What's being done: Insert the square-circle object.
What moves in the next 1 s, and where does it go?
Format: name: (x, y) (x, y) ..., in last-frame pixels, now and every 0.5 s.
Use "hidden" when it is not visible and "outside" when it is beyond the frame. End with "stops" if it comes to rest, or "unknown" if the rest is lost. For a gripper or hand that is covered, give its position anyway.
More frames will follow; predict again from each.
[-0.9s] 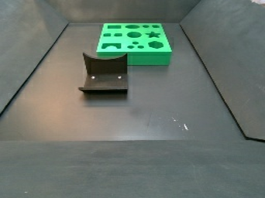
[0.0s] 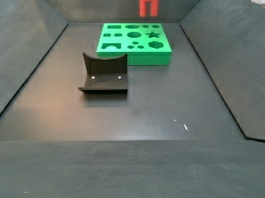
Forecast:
red square-circle peg: (149, 4) (151, 10) (152, 10)

